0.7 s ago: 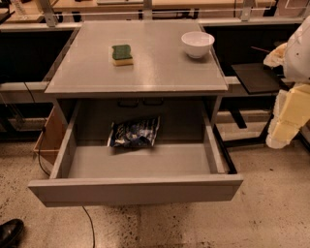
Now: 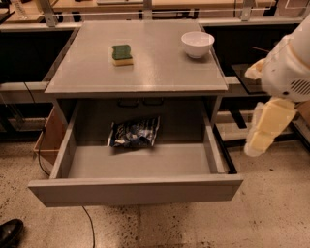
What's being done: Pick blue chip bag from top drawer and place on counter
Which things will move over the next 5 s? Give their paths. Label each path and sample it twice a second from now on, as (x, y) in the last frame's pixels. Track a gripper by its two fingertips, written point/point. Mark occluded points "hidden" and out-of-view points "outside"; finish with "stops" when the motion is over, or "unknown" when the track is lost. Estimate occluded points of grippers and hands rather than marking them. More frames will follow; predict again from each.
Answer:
robot gripper: (252, 153)/(248, 74) (225, 159)/(225, 87) (197, 165)/(202, 100) (175, 169)/(185, 110) (164, 168)/(178, 114) (153, 165)/(170, 117) (144, 159)/(163, 117) (137, 154)/(157, 117) (131, 149)/(151, 118) (136, 143)/(146, 126) (144, 137)/(148, 131)

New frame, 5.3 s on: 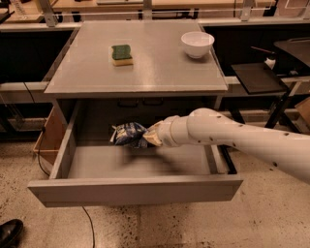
blue chip bag: (133, 135) (141, 135) (155, 125) (171, 109) (185, 88) (187, 72) (182, 68) (173, 69) (162, 68) (157, 69) (152, 70)
robot gripper: (144, 136)/(148, 130) (153, 135)/(157, 128) (169, 125)/(172, 118) (185, 107)/(188, 100) (196, 84)/(200, 77) (197, 68)/(201, 61) (191, 65)/(195, 58) (182, 68)/(186, 61) (172, 69)/(176, 62) (166, 79)/(178, 59) (159, 89)/(180, 55)

